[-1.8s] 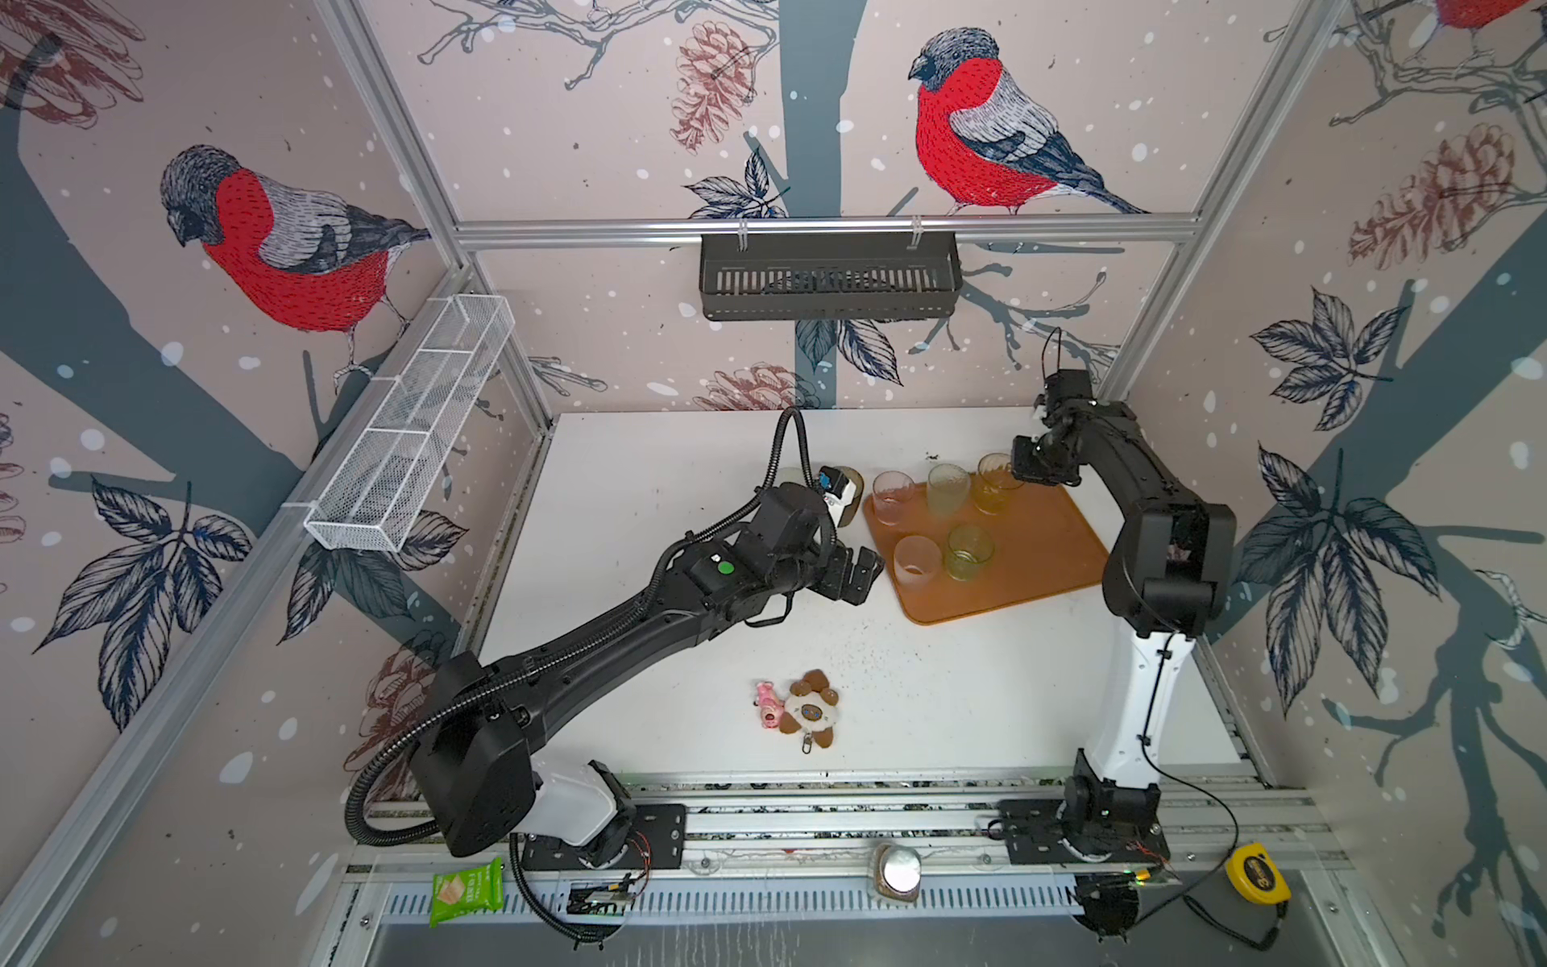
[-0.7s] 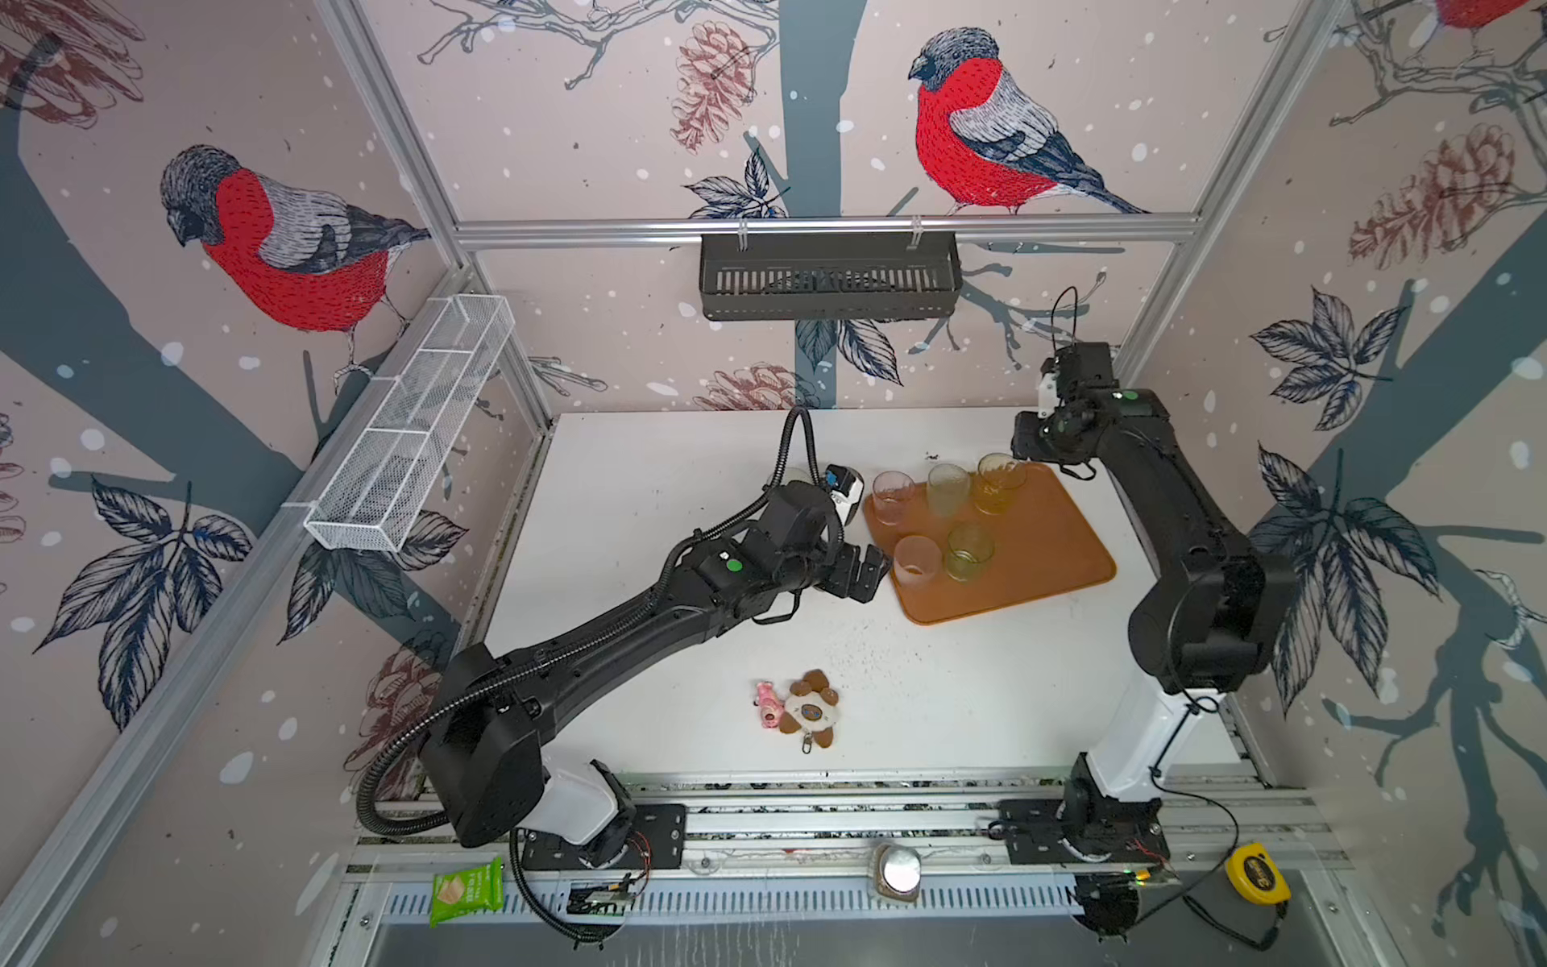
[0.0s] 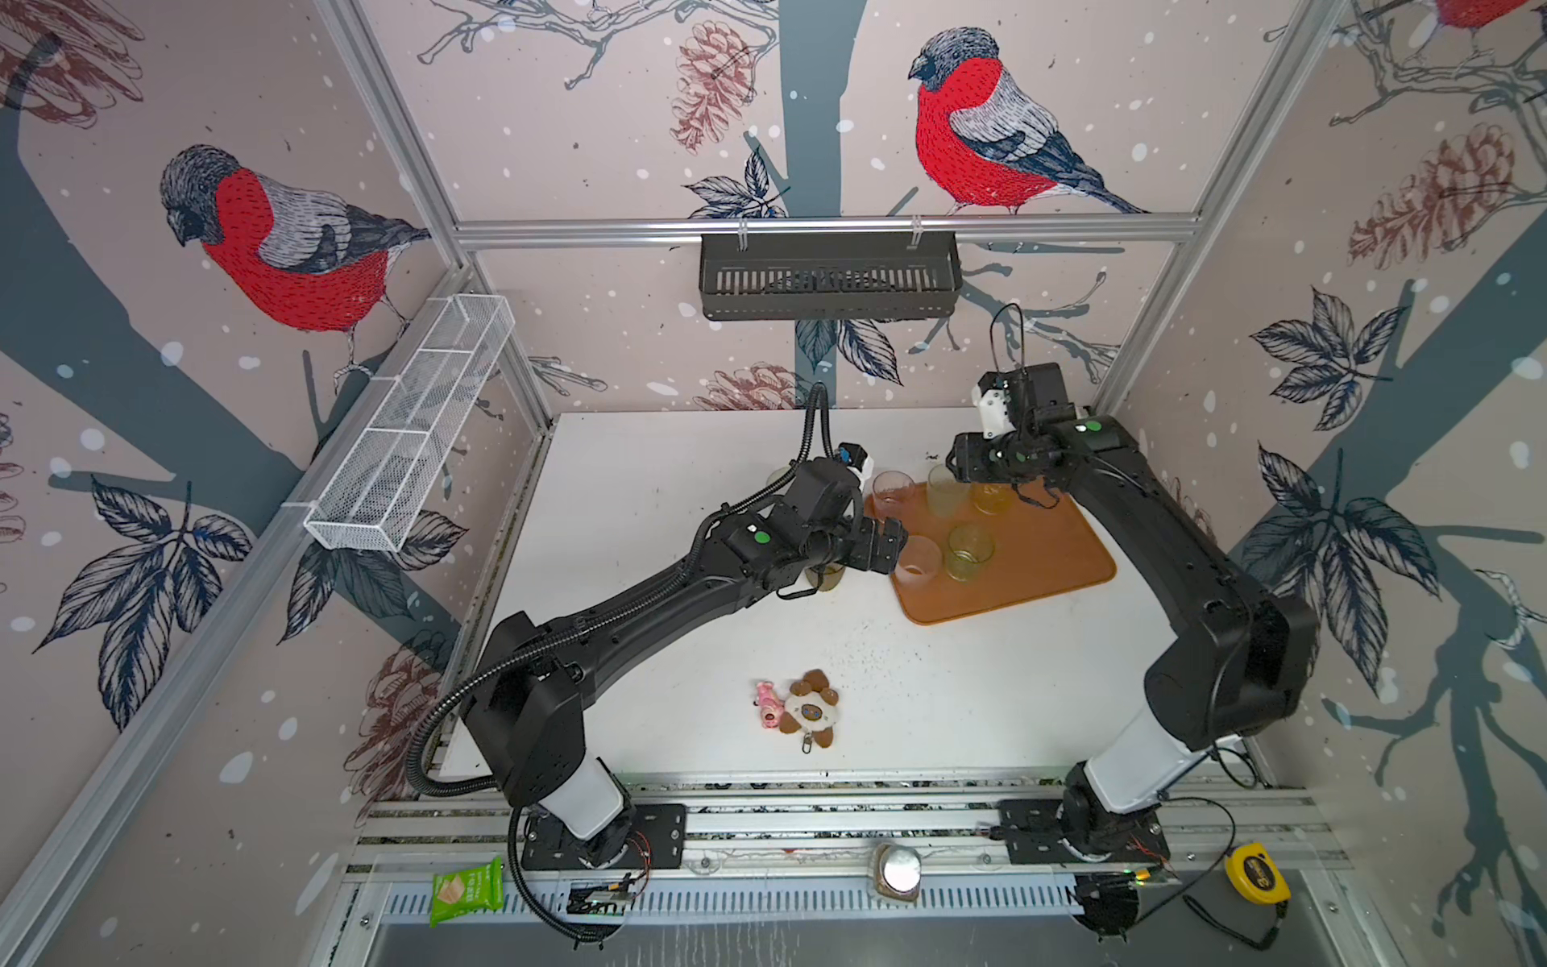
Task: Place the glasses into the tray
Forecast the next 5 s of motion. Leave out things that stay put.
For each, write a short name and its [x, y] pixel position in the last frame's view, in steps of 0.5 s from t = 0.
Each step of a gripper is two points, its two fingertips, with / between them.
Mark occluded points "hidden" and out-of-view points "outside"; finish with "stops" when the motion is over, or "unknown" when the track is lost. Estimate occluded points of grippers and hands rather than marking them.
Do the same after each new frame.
robot's left gripper: [847, 522]/[905, 537] [830, 530]/[887, 541] [786, 528]/[842, 541] [759, 523]/[815, 534] [755, 528]/[811, 536] [751, 541]/[807, 549] [748, 542]/[803, 550] stops
robot's right gripper: [947, 462]/[980, 463] [932, 483]/[967, 484] [907, 488]/[947, 489] [890, 506]/[929, 504] [870, 509]/[906, 504] [853, 530]/[885, 523] [838, 536]/[866, 528] [832, 545]/[855, 537] [831, 549]/[849, 543] stops

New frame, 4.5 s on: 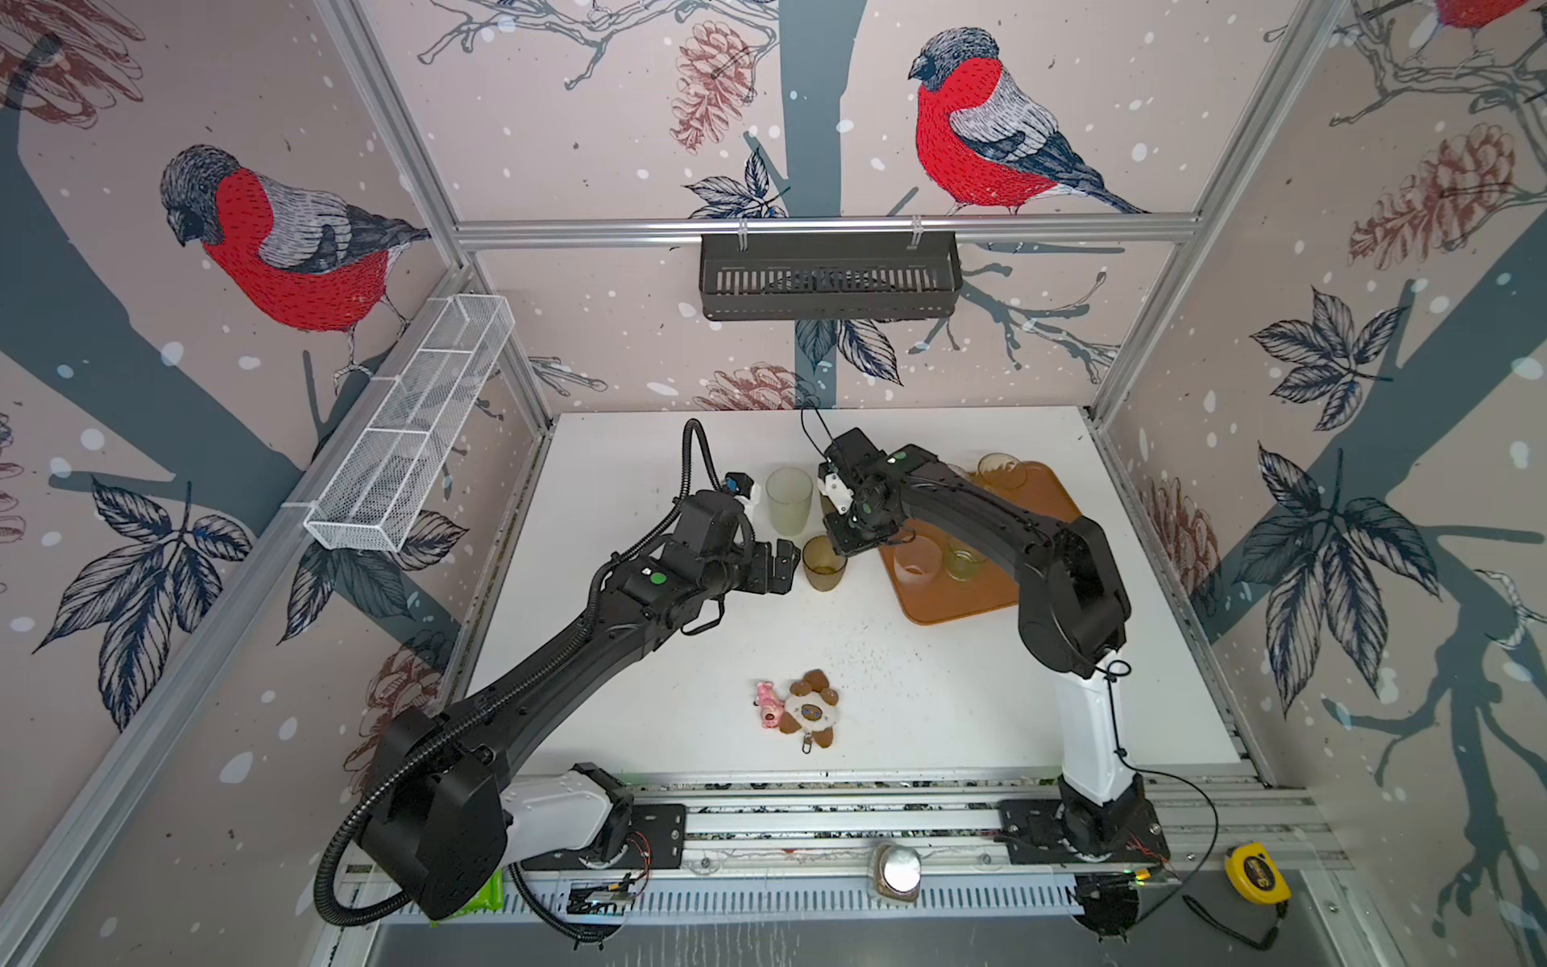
short brown glass: [824, 563] [824, 563] [824, 563] [824, 563] [824, 559] [824, 555] [830, 544] [843, 536] [863, 527] [887, 517] [919, 505]
robot's left gripper: [741, 547]/[797, 554] [741, 549]/[797, 556] [741, 549]/[797, 556] [742, 549]/[797, 556] [742, 549]/[798, 556] [742, 549]/[798, 556] [744, 545]/[799, 553] [747, 541]/[803, 549] [758, 533]/[813, 542] [774, 525]/[827, 534] [806, 523]/[858, 539]
robot's right gripper: [834, 551]/[849, 545] [835, 552]/[846, 548] [835, 549]/[842, 546] [835, 548]/[841, 546] [837, 548]/[841, 546] [839, 543]/[842, 542] [844, 531]/[848, 530] [861, 524]/[864, 523] [882, 518]/[885, 517] [909, 512]/[912, 511] [939, 499]/[943, 498]

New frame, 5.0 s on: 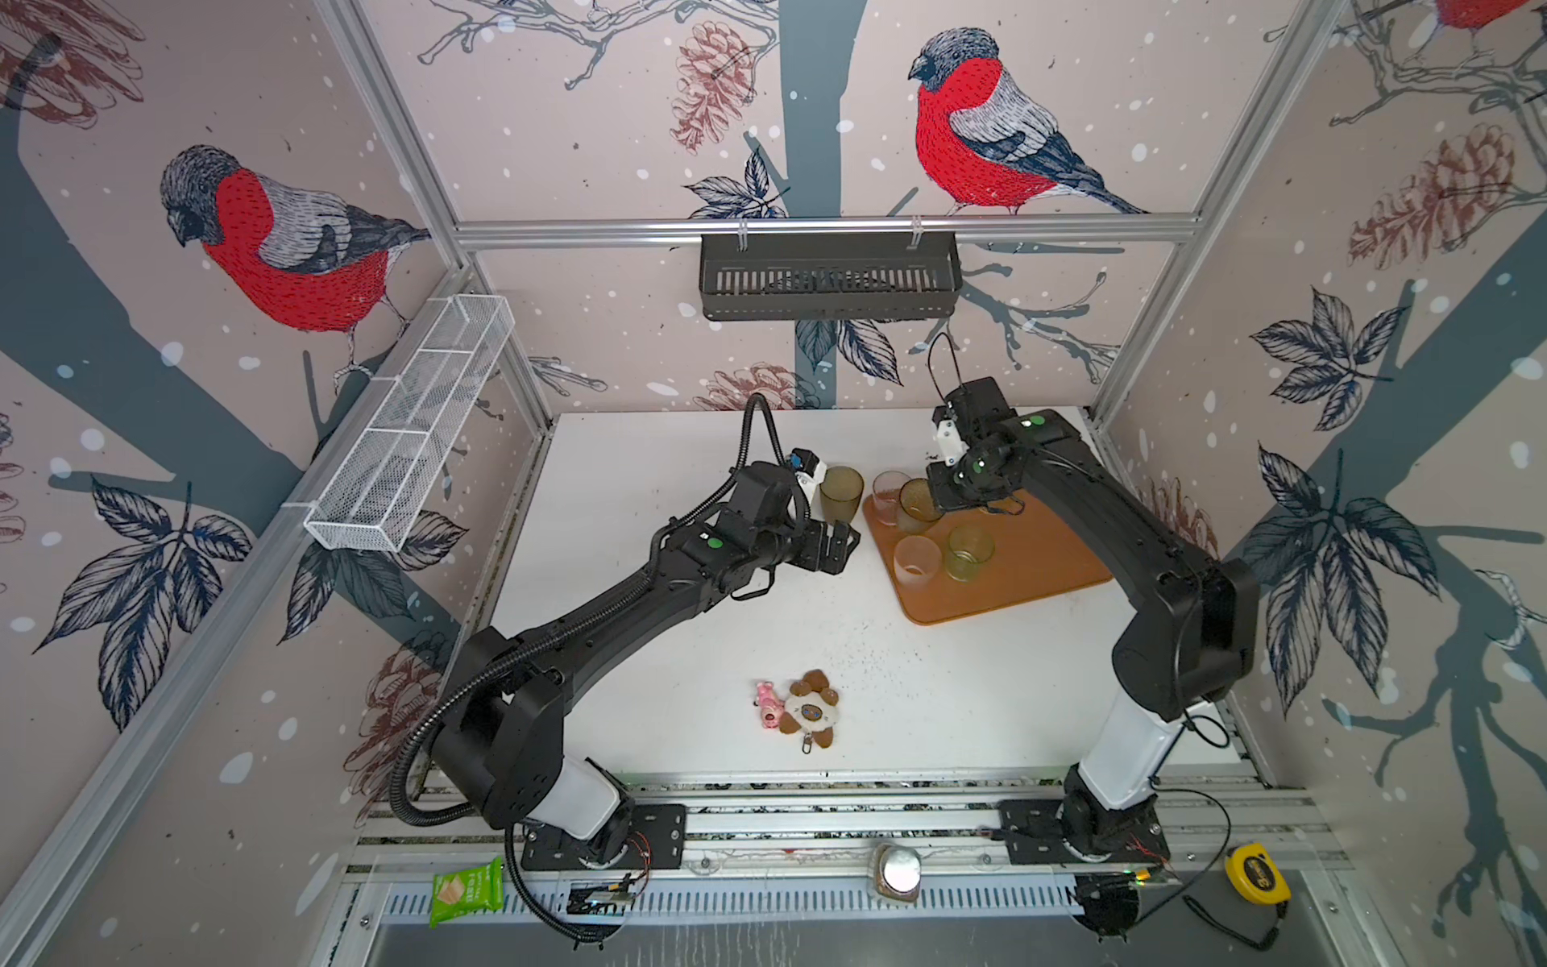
short brown glass: [919, 505] [951, 500] [984, 499] [1018, 500] [1034, 505] [1030, 520] [1025, 528] [1020, 537] stops
robot's left gripper: [806, 523]/[858, 539] [832, 519]/[884, 539] [848, 521]/[900, 544] [880, 528]/[931, 556] [894, 526]/[945, 555] stops
robot's right gripper: [939, 499]/[943, 498] [974, 490]/[977, 490] [1006, 491]/[1009, 491] [1040, 496]/[1044, 497] [1060, 502]/[1064, 503] [1053, 519]/[1057, 519] [1047, 528]/[1051, 528] [1043, 533]/[1046, 533] stops

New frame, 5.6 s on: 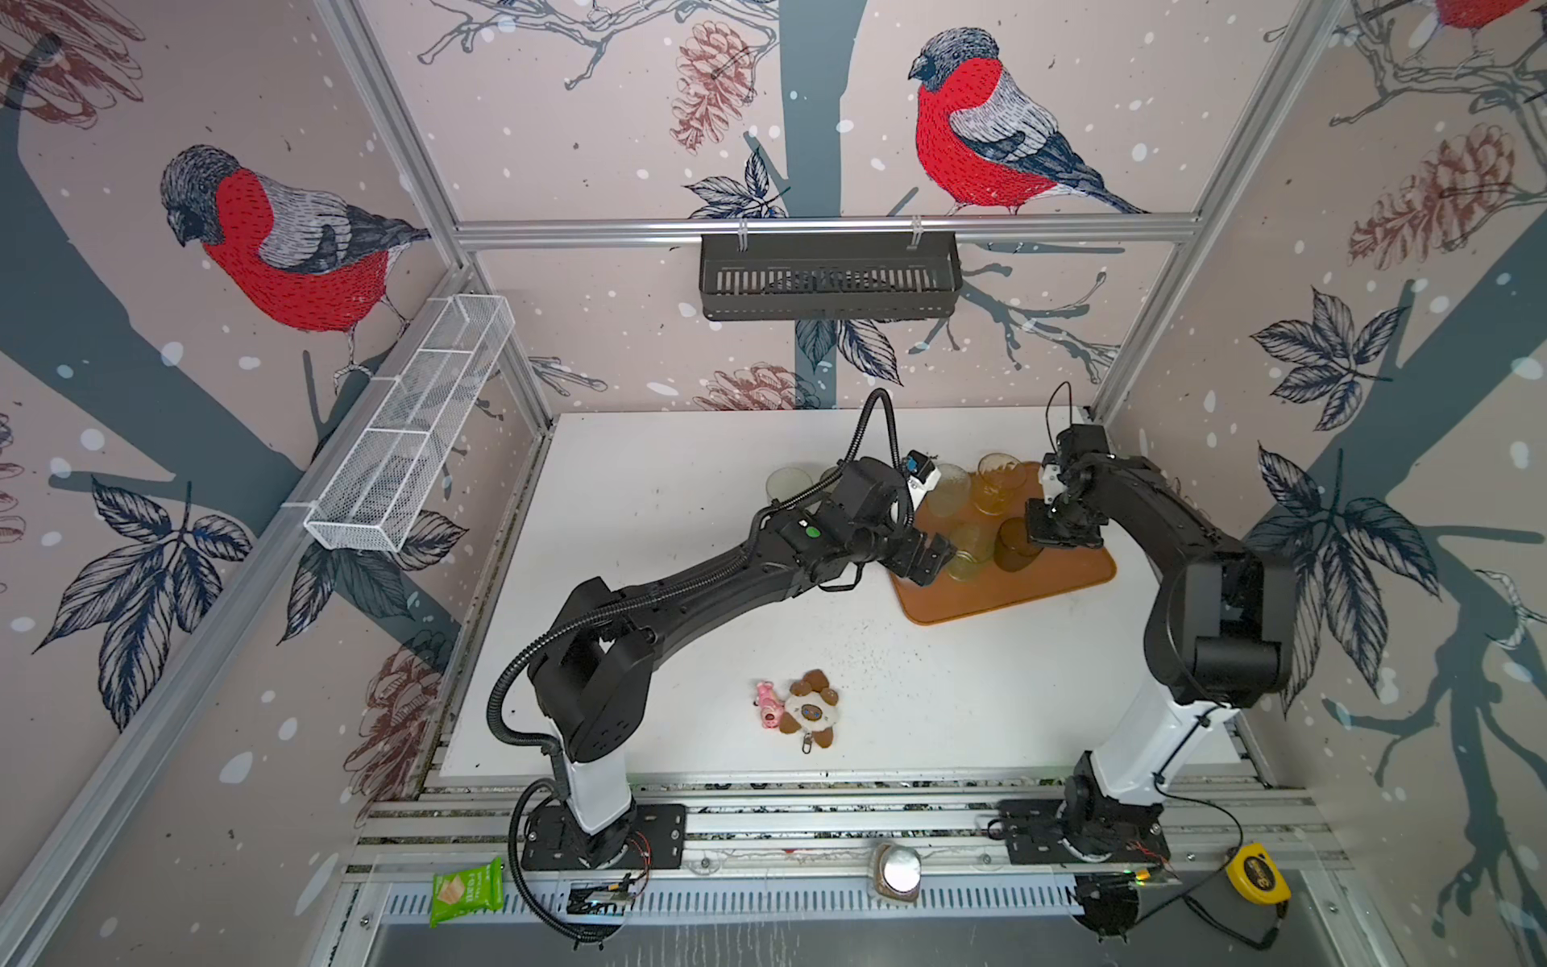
robot's left gripper: [903, 520]/[954, 552] [903, 518]/[953, 550] [903, 518]/[953, 550] [902, 518]/[953, 550] [892, 516]/[943, 546] [834, 492]/[887, 506] [777, 479]/[831, 480] [766, 486]/[819, 484] [764, 493]/[817, 491] [764, 495]/[817, 493] [755, 485]/[807, 481]
robot's right gripper: [1038, 542]/[1041, 542] [1036, 541]/[1042, 542] [1032, 538]/[1048, 539] [1024, 523]/[1053, 523] [999, 487]/[1030, 487] [961, 471]/[993, 469] [918, 471]/[949, 468] [881, 470]/[910, 466] [862, 471]/[885, 467] [853, 477]/[872, 473] [850, 470]/[870, 467]

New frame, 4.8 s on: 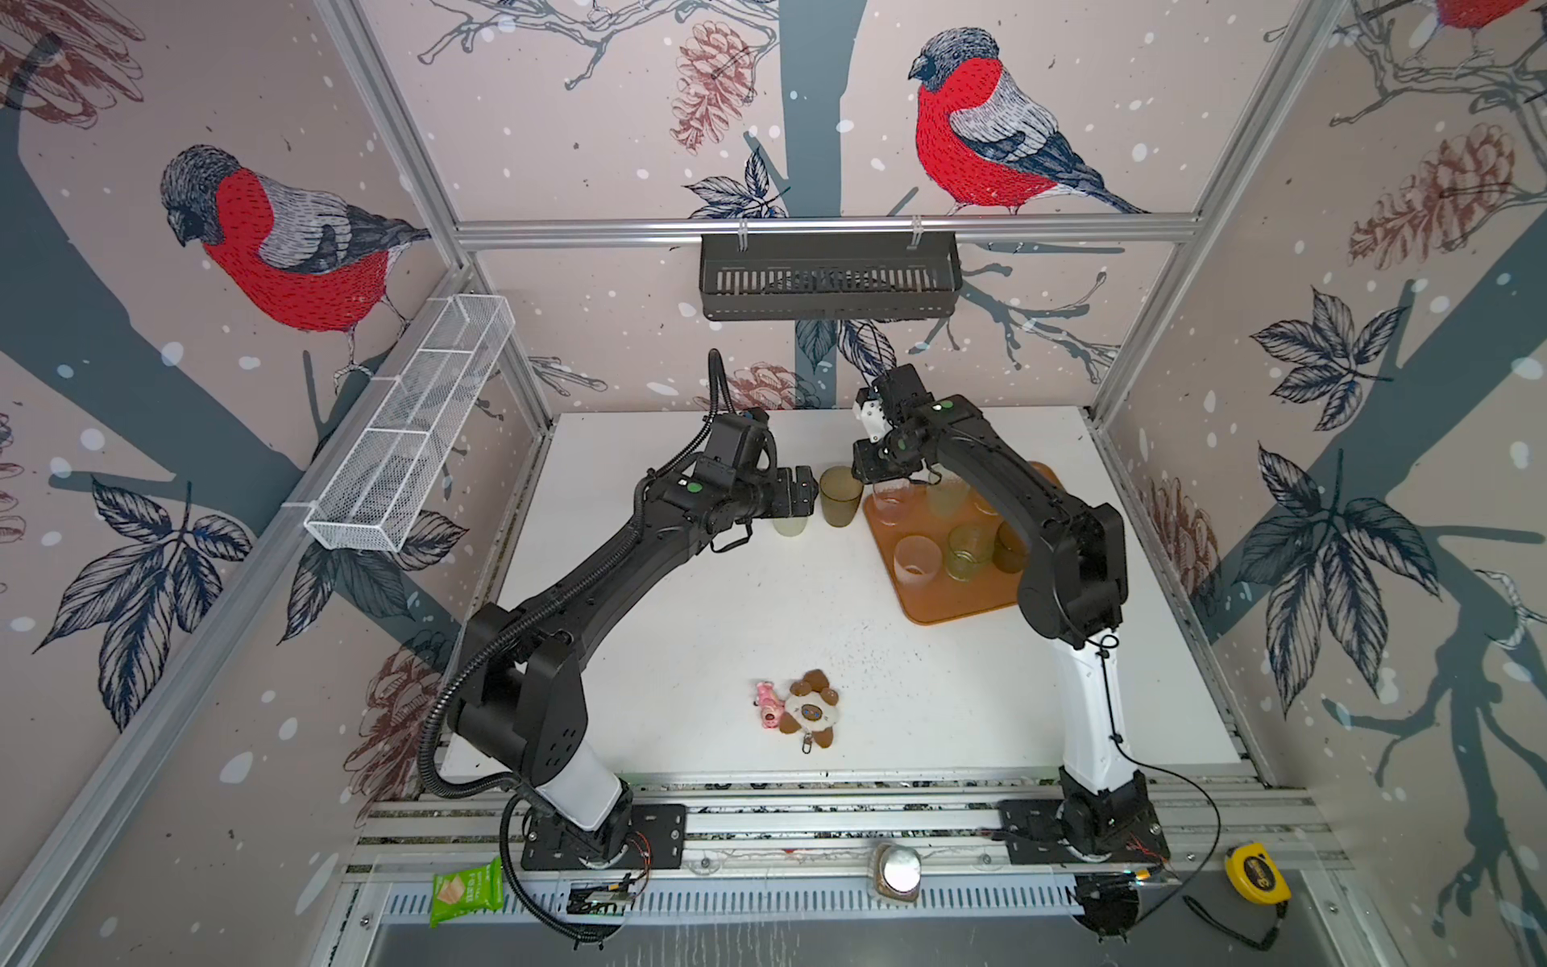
tall brown glass: [841, 496] [841, 496] [841, 496] [841, 496] [841, 496] [841, 496] [839, 496] [837, 494] [842, 470] [861, 431] [919, 417]
robot's right gripper: [851, 474]/[870, 470] [848, 467]/[867, 463] [844, 471]/[862, 467] [845, 478]/[860, 475] [847, 479]/[858, 476] [848, 479]/[857, 477] [850, 480]/[856, 478] [852, 479]/[855, 478] [860, 457]/[863, 456] [884, 419]/[886, 419] [945, 406]/[948, 406]

